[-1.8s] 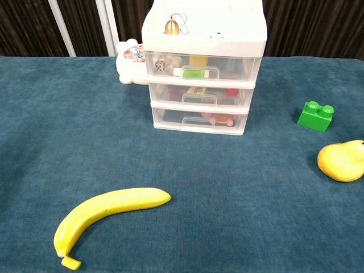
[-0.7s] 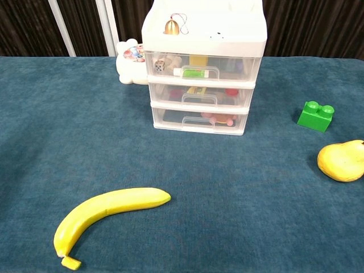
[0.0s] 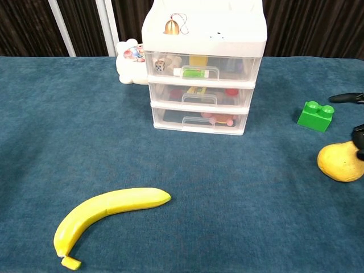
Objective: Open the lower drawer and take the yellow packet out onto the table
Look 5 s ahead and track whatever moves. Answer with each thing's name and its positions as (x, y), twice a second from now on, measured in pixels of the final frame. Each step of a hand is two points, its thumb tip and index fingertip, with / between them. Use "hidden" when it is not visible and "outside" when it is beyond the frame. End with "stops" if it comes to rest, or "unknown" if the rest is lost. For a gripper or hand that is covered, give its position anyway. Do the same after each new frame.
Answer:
robot hand: (358, 155)/(330, 100) (269, 159)/(258, 113) (224, 148)/(224, 113) (200, 141)/(205, 111) (190, 131)/(194, 106) (189, 123)/(191, 102) (187, 122)/(189, 102) (181, 121)/(185, 101) (178, 121)/(183, 101) (175, 123)/(181, 102) (172, 127)/(177, 105)

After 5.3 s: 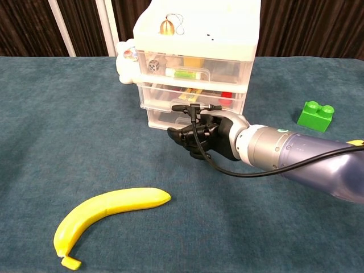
clear plastic drawer: (193, 98) (190, 100) (188, 104) (188, 105) stops
yellow packet: (190, 95) (188, 97) (187, 101) (187, 102) (187, 102) (187, 102) (187, 102) (187, 102) (187, 102) (187, 102) (187, 105)
robot hand: (169, 131)/(173, 108) (166, 135)/(169, 111) (166, 142)/(168, 117) (169, 140)/(168, 118) (169, 143)/(166, 119) (174, 138)/(167, 110) (185, 123)/(177, 92) (193, 129)/(186, 98) (189, 130)/(183, 100) (183, 130)/(178, 100) (181, 131)/(174, 106)

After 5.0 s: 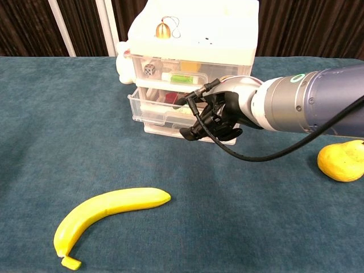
clear plastic drawer: (187, 107) (186, 110) (185, 115) (184, 117) (183, 119) (182, 122) (181, 125) stops
yellow packet: (187, 105) (185, 109) (184, 114) (182, 116) (182, 119) (181, 122) (180, 126) (179, 128) stops
robot hand: (181, 131)/(174, 107) (181, 133)/(172, 112) (182, 137)/(172, 116) (180, 141)/(169, 119) (179, 145)/(168, 124) (179, 151)/(166, 129) (179, 157)/(165, 134) (178, 159)/(164, 136) (181, 152)/(168, 127) (189, 137)/(174, 106) (202, 123)/(176, 80)

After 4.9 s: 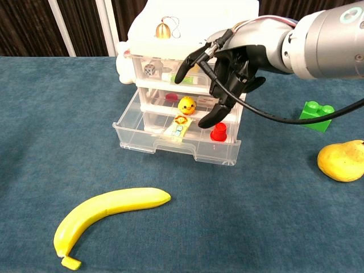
robot hand: (200, 125)/(177, 81) (208, 115)/(172, 76) (201, 123)/(163, 84) (197, 130)/(160, 93) (194, 134)/(158, 103) (196, 136)/(162, 113) (198, 137)/(166, 116) (197, 138)/(166, 119) (194, 137)/(169, 123) (190, 136)/(173, 126) (191, 138)/(177, 126)

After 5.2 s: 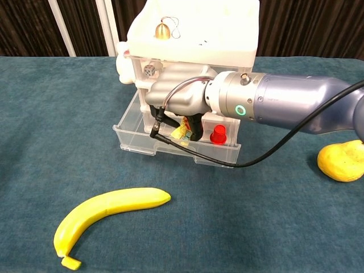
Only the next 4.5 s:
yellow packet: (183, 130) (182, 120) (196, 82) (242, 40) (298, 74) (316, 123) (306, 161) (287, 163) stops
robot hand: (192, 139)/(179, 126) (190, 130)/(178, 114) (201, 95)/(193, 73) (244, 56)/(242, 26) (298, 89)/(296, 62) (317, 136)/(313, 114) (313, 170)/(300, 150) (311, 165)/(270, 134) outside outside

